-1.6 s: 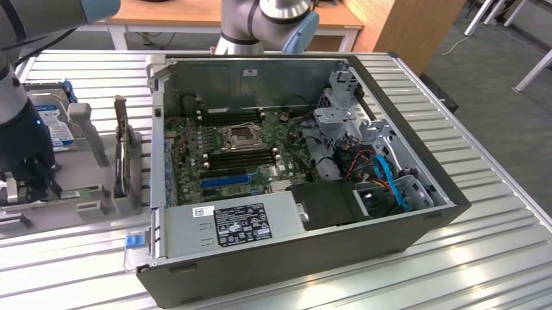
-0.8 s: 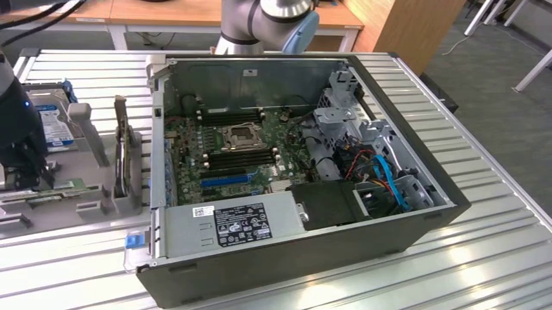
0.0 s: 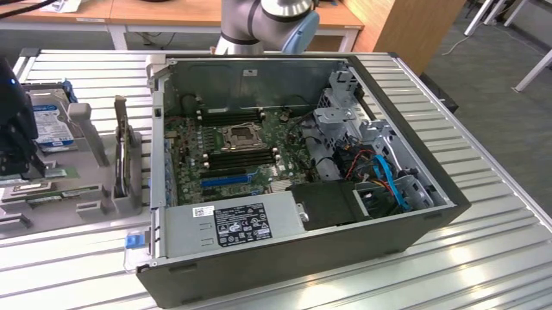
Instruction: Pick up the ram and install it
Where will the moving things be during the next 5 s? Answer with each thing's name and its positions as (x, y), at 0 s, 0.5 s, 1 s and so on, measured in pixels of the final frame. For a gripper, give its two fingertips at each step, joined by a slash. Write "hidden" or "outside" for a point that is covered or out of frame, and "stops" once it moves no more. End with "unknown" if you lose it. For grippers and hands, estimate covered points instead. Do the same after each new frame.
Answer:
green RAM stick: (15, 178) (13, 170) (11, 162) (7, 152) (3, 143) (0, 133) (0, 122) (0, 113) (0, 108) stops
black robot gripper: (41, 177)/(42, 172) (34, 168)/(35, 164) (27, 159)/(28, 156) (20, 150)/(21, 146) (13, 141)/(14, 137) (5, 131)/(7, 128) (1, 124)/(3, 121) outside outside outside outside

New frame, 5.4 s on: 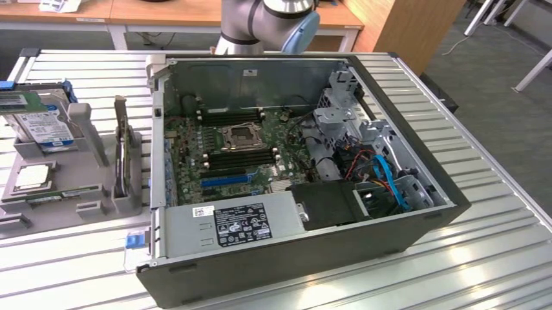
green RAM stick: (0, 104) (15, 103) (29, 102) (44, 102) (59, 102) (73, 101) (88, 100) (104, 99) (120, 99) (135, 98) (150, 98)
black robot gripper: outside outside (44, 101)/(46, 97) (62, 101)/(63, 96) (78, 100)/(79, 96) (94, 99)/(96, 96) (110, 99)/(112, 95) (126, 98)/(128, 94) (141, 98)/(142, 94) (156, 97)/(157, 93) (171, 96)/(172, 93)

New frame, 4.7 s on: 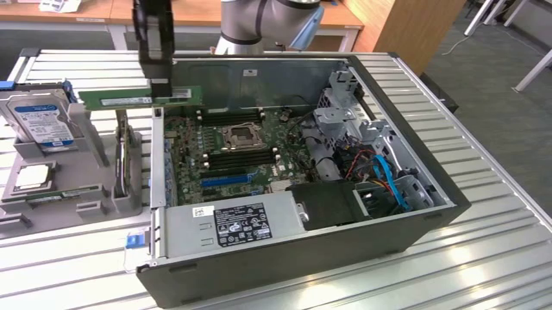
green RAM stick: (141, 98) (156, 97) (170, 97) (184, 96) (196, 96) (209, 96) (222, 96) (231, 95) (236, 95) (241, 95) (243, 93)
black robot gripper: (162, 96)/(163, 93) (177, 96)/(178, 92) (191, 95)/(192, 92) (204, 95)/(205, 91) (216, 94)/(217, 91) (228, 94)/(229, 91) (240, 94)/(240, 91) (250, 94)/(250, 90) (255, 93)/(255, 90) (260, 93)/(260, 90) (263, 91)/(263, 88)

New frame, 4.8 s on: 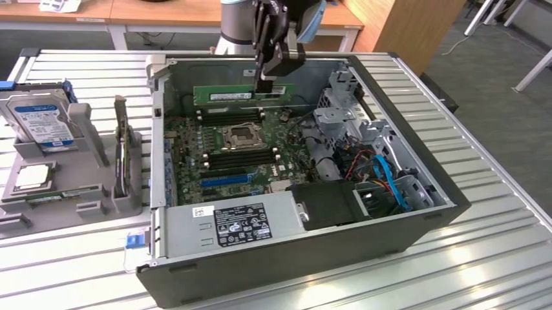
green RAM stick: (244, 95) (242, 90) (240, 86) (238, 82) (237, 78) (236, 75) (236, 76) (236, 80) (236, 85) (236, 90) (236, 94)
black robot gripper: (263, 93)/(263, 90) (262, 89)/(262, 86) (260, 85)/(260, 82) (259, 81)/(259, 78) (257, 78)/(257, 74) (256, 74)/(256, 70) (255, 75)/(255, 71) (254, 79)/(254, 75) (254, 84)/(254, 81) (253, 89)/(253, 86) (252, 94)/(252, 90)

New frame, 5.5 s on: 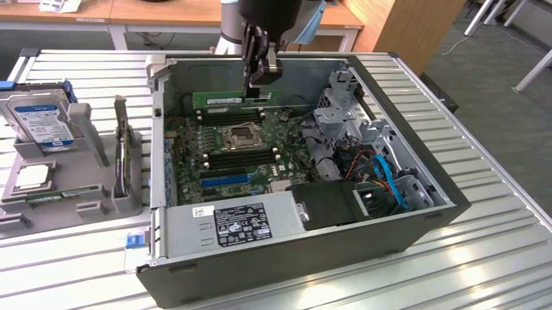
green RAM stick: (236, 99) (236, 103) (235, 108) (234, 112) (234, 114) (238, 114) (244, 113) (247, 112) (247, 111) stops
black robot gripper: (252, 98)/(252, 95) (251, 102)/(251, 99) (251, 106)/(251, 103) (250, 110)/(250, 107) (250, 112)/(250, 108) (255, 112)/(255, 108) (261, 112)/(261, 108) (263, 111)/(263, 108) (262, 110)/(262, 107) stops

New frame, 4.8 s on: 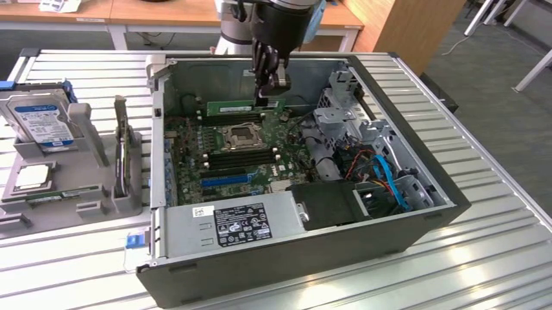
green RAM stick: (246, 108) (246, 107) (245, 109) (245, 112) (245, 113) (245, 114) (244, 115) (244, 116) (244, 119) (243, 122) (243, 125)
black robot gripper: (261, 107)/(261, 103) (261, 106)/(261, 103) (260, 108)/(260, 104) (260, 111)/(260, 108) (260, 112)/(260, 109) (260, 114)/(260, 110) (260, 115)/(260, 111) (260, 116)/(260, 113) (259, 119)/(259, 115) (258, 122)/(258, 118) (258, 125)/(258, 121)

